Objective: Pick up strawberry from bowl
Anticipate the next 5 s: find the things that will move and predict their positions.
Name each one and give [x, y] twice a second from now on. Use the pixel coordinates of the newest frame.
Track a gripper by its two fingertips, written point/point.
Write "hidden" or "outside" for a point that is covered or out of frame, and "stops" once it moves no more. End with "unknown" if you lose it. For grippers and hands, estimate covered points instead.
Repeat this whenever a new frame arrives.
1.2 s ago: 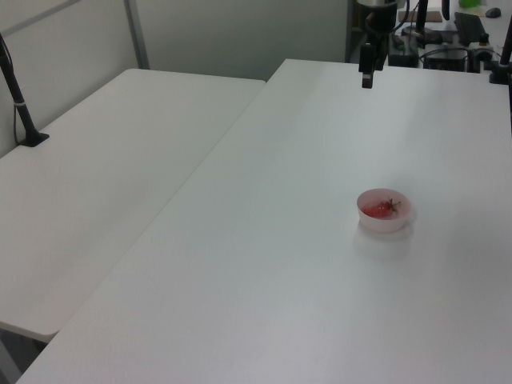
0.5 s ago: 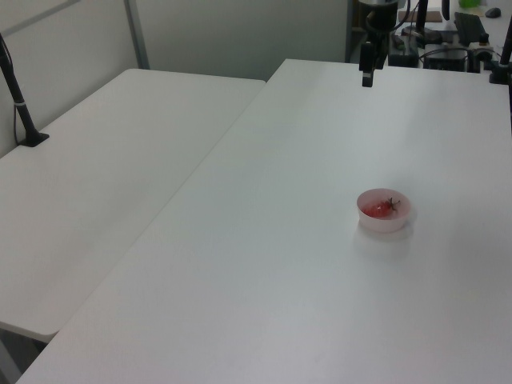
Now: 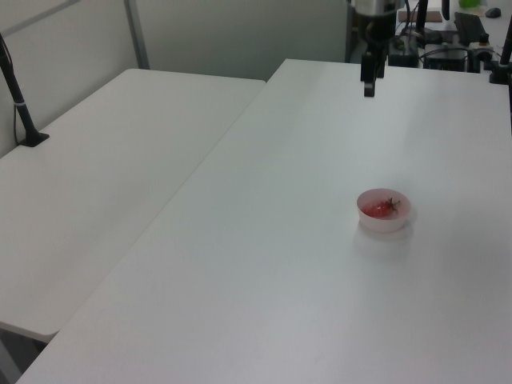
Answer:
red strawberry: [381, 209] [381, 209] [381, 209] [382, 212] [382, 214] [382, 214] [383, 214] [384, 213] [384, 215] [382, 212] [373, 173]
gripper: [379, 81]/[371, 99] [381, 143]/[380, 165] [380, 184]/[389, 202] [383, 199]/[395, 218] [377, 193]/[391, 214] [367, 176]/[383, 197] [375, 200]/[394, 221] [379, 204]/[398, 220] [385, 210]/[400, 222] [384, 207]/[395, 216] [377, 171]/[387, 180]

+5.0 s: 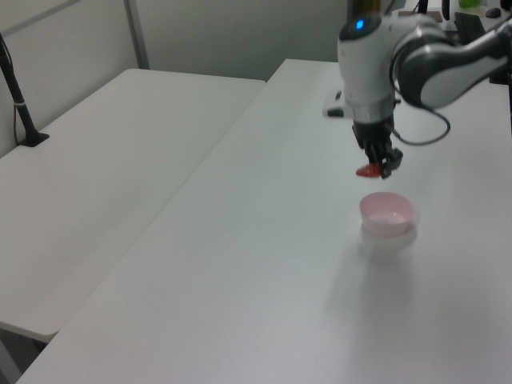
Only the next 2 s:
red strawberry: [372, 170] [360, 154] [350, 154] [345, 159] [345, 158]
gripper: [376, 167]/[386, 177] [369, 133]/[373, 143] [356, 155]/[357, 164] [351, 120]/[344, 141] [381, 67]/[366, 87]

